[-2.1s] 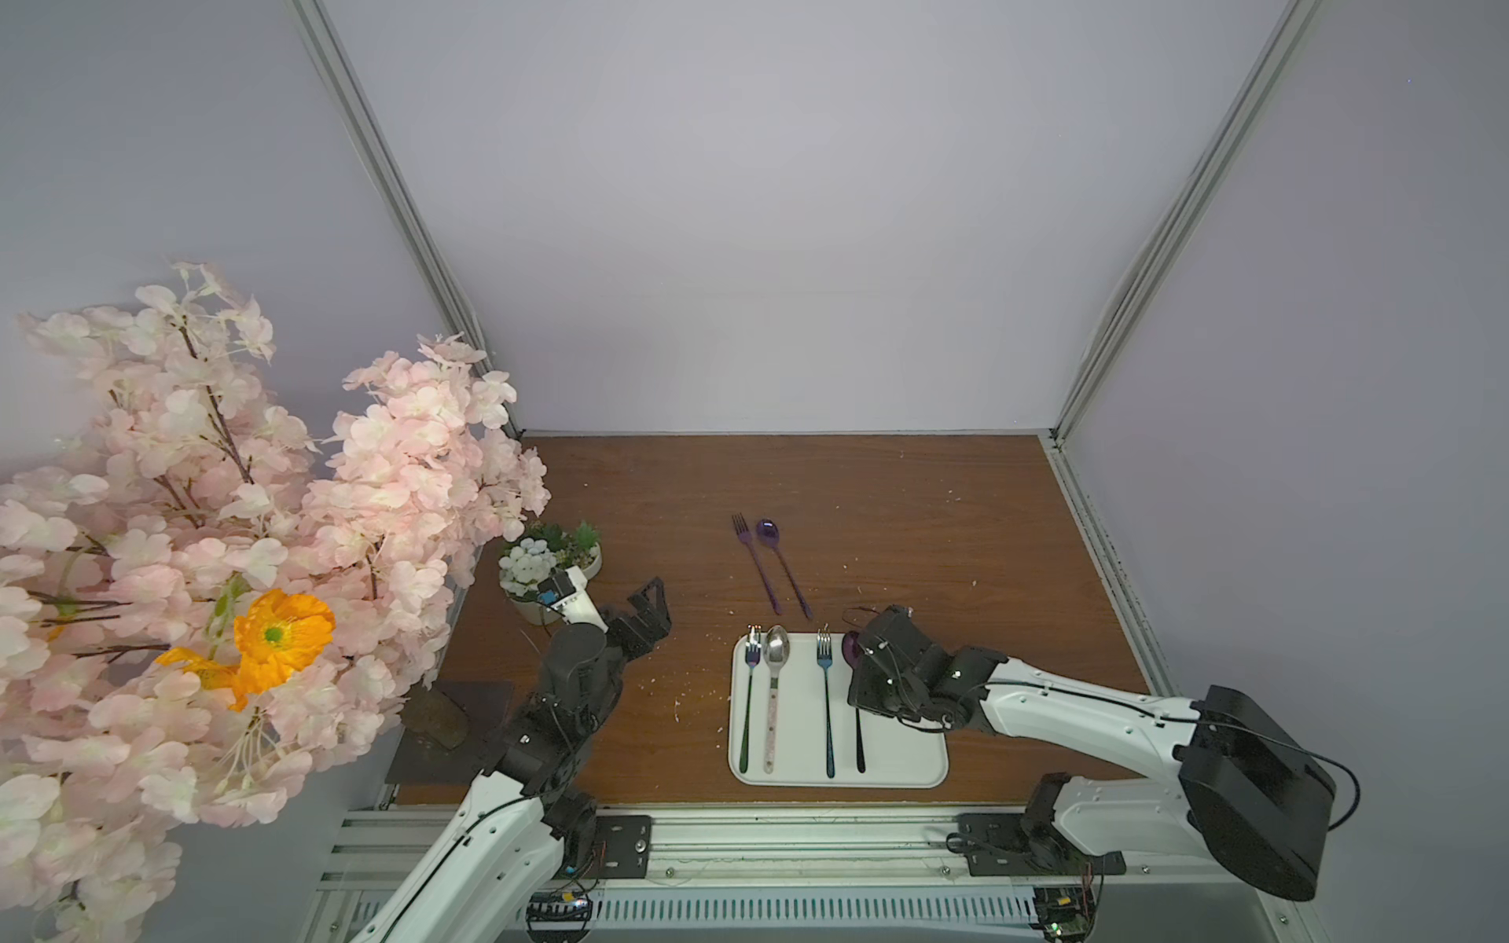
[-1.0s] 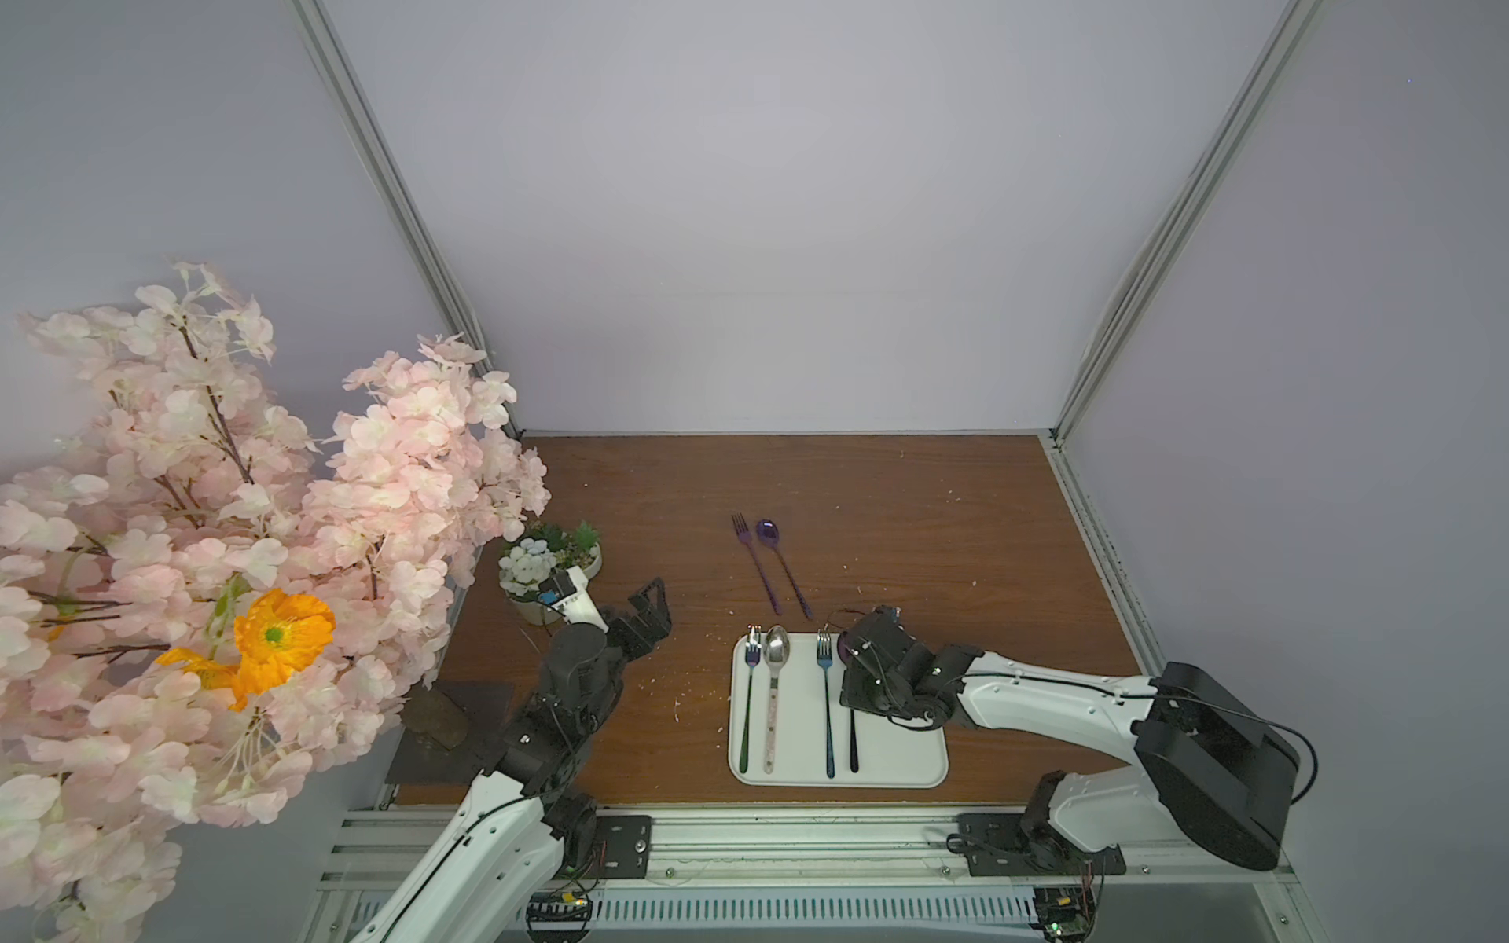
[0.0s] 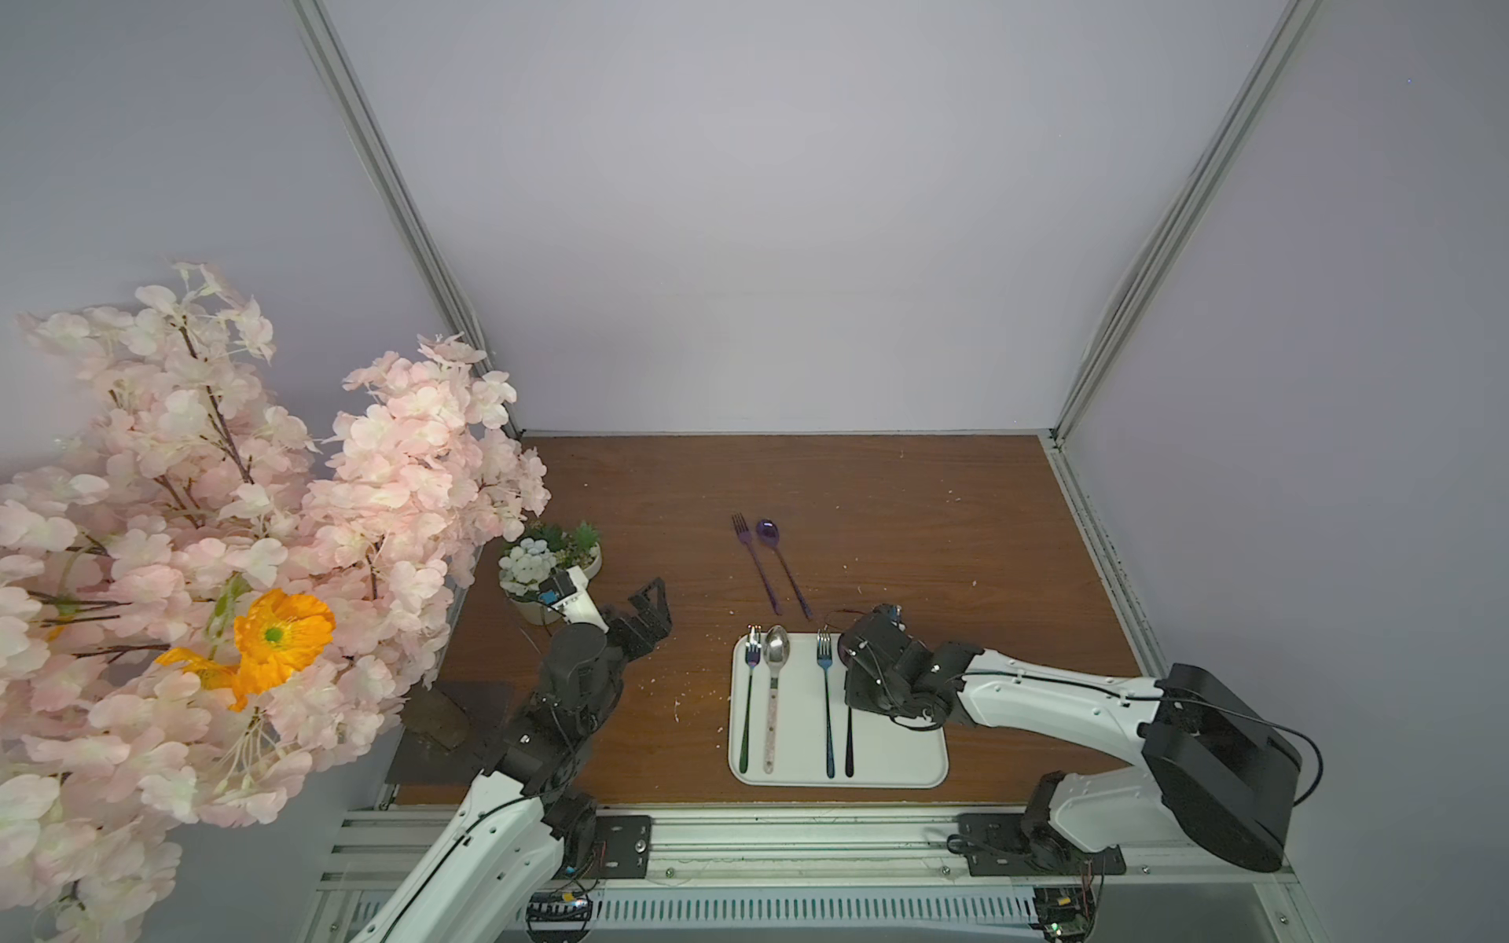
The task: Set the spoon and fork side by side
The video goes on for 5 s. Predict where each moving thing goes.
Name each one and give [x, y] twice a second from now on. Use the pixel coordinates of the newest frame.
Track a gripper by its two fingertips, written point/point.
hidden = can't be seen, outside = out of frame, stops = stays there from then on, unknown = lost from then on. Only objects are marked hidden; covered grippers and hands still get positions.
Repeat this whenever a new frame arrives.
purple fork: [754, 561] [754, 561] [754, 561] [754, 561] [754, 561] [754, 561] [754, 561] [754, 561] [754, 559] [799, 593] [854, 640]
robot's right gripper: [848, 690]/[860, 693] [820, 701]/[849, 702] [809, 744]/[842, 743] [797, 752]/[830, 751] [811, 736]/[845, 735] [793, 568]/[821, 561] [738, 566]/[757, 557] [745, 561]/[762, 554] [748, 551]/[750, 550] [738, 518]/[738, 518] [819, 523]/[819, 523]

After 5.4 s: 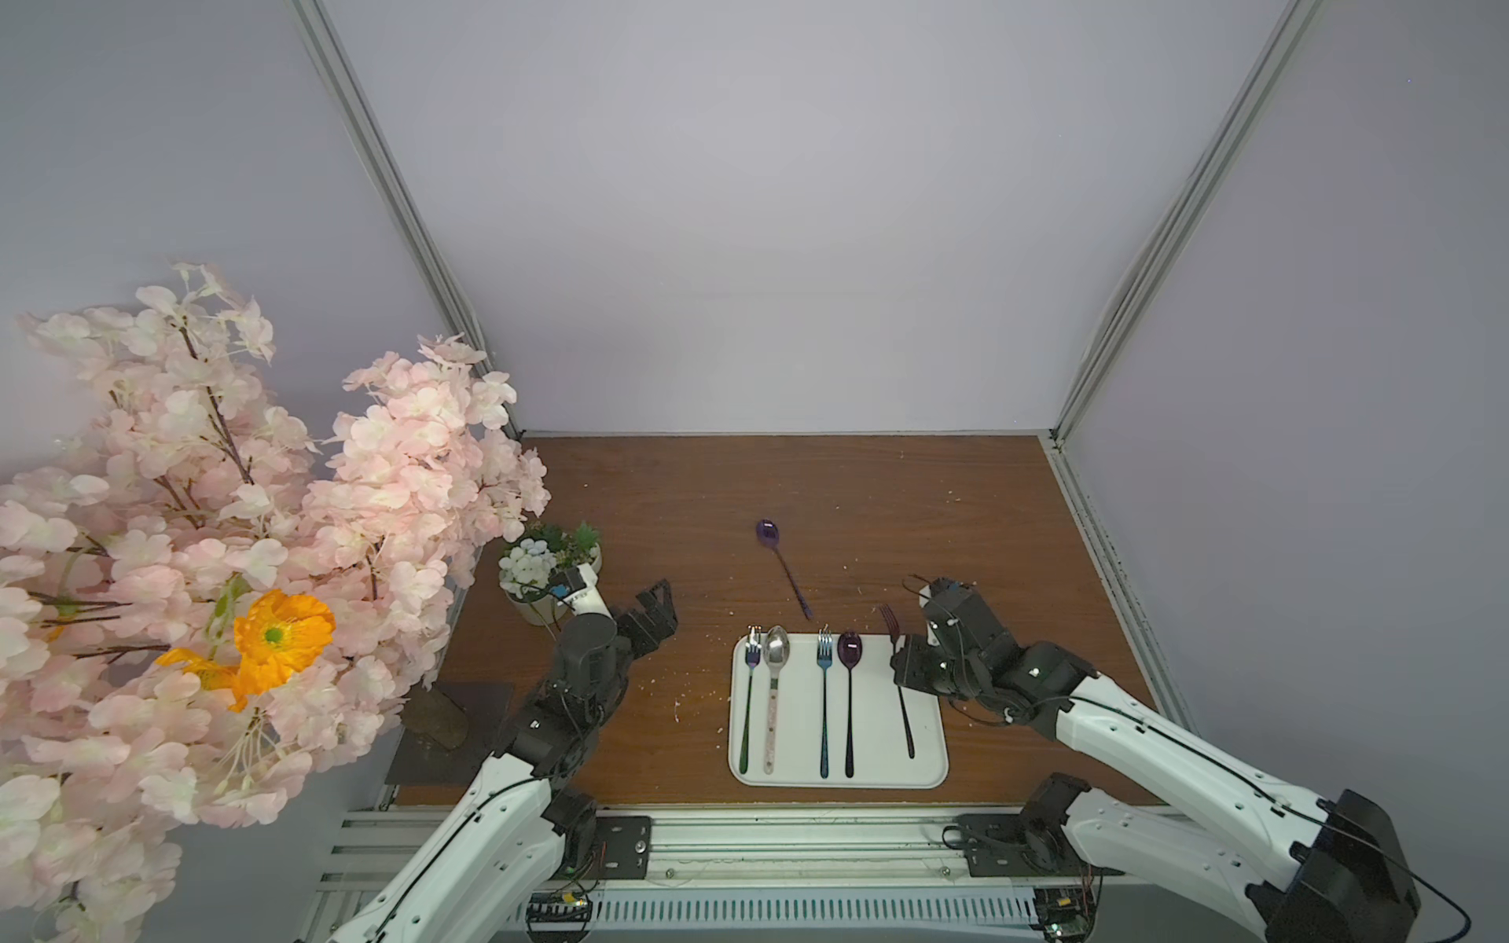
purple fork: [898, 677] [892, 703] stops
robot's right gripper: [893, 663]/[893, 663] [888, 692]/[889, 692] [880, 695]/[880, 695] [882, 695]/[890, 699] [880, 669]/[898, 675] [880, 708]/[906, 710] [880, 711]/[895, 711] [881, 711]/[893, 711] [884, 710]/[892, 710] [884, 709]/[895, 708] [842, 610]/[866, 606]

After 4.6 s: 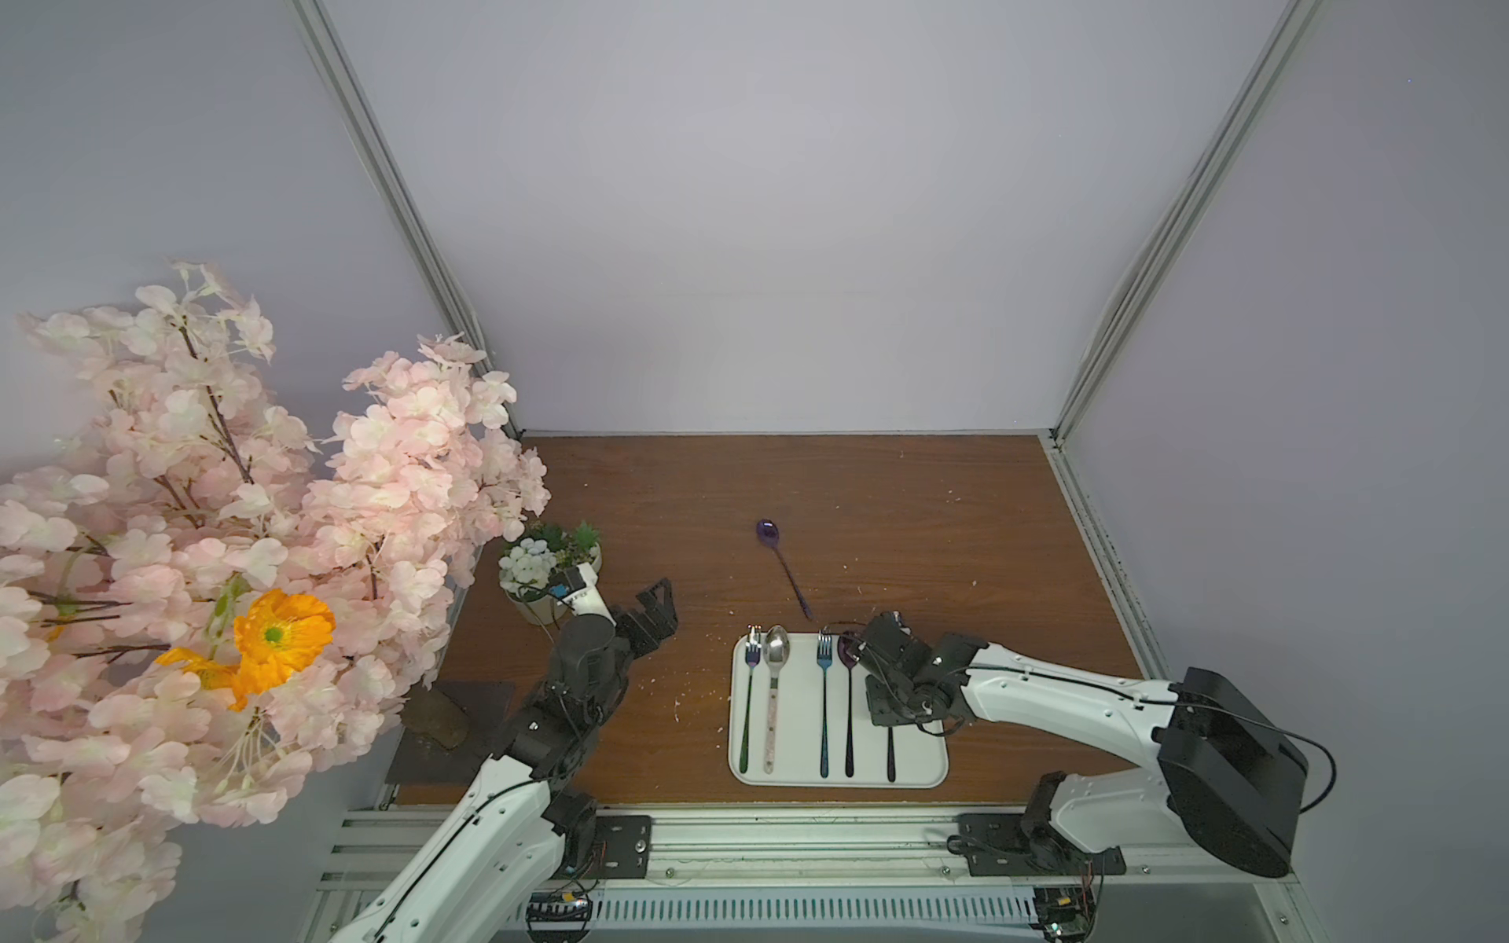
purple round spoon: [783, 563] [783, 563] [783, 563] [783, 563] [783, 558] [790, 521] [844, 549] [891, 646] [916, 703] stops
robot's right gripper: [881, 707]/[896, 706] [821, 588]/[844, 582] [764, 559]/[783, 550] [769, 558]/[784, 551] [775, 549]/[776, 548] [767, 495]/[767, 495] [880, 563]/[880, 563] [927, 682]/[927, 682] [912, 687]/[912, 687] stops

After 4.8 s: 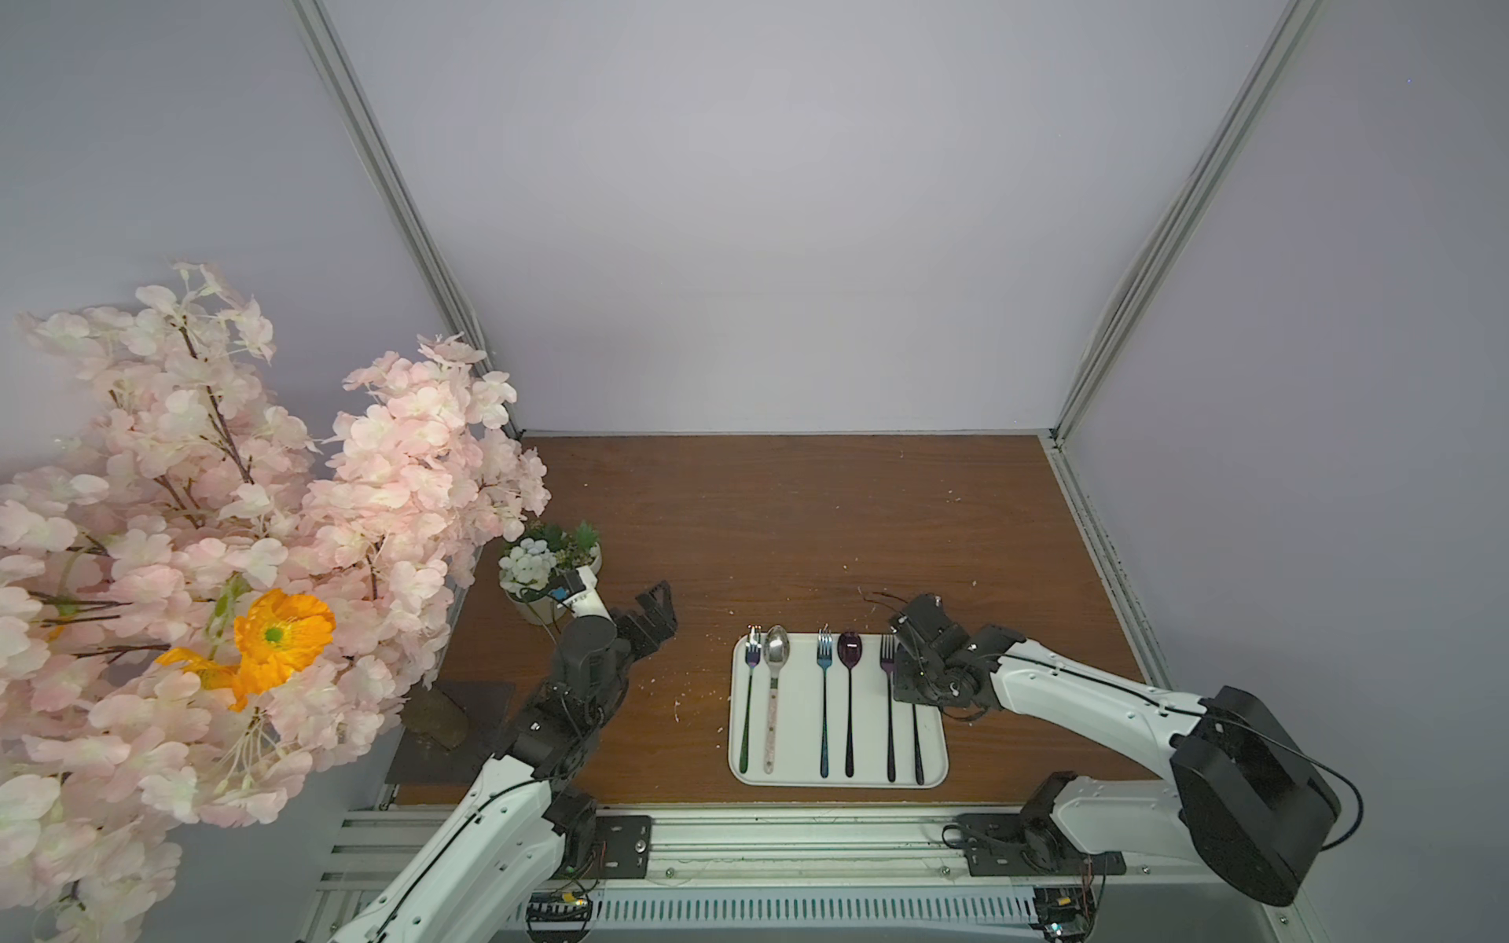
robot's left gripper: [619, 609]/[665, 585] [619, 610]/[665, 586] [619, 610]/[665, 586] [619, 611]/[665, 587] [618, 612]/[664, 588] [618, 612]/[665, 588] [619, 613]/[665, 589] [598, 565]/[656, 550] [573, 583]/[633, 577] [556, 560]/[614, 550] [557, 563]/[615, 554]
robot's right gripper: [910, 685]/[911, 686] [911, 683]/[914, 683] [899, 661]/[916, 664] [871, 673]/[898, 675] [870, 675]/[897, 678] [867, 670]/[894, 672] [877, 659]/[908, 660] [945, 514]/[1003, 520] [952, 555]/[1008, 549] [955, 542]/[1012, 538] [956, 542]/[1013, 538]

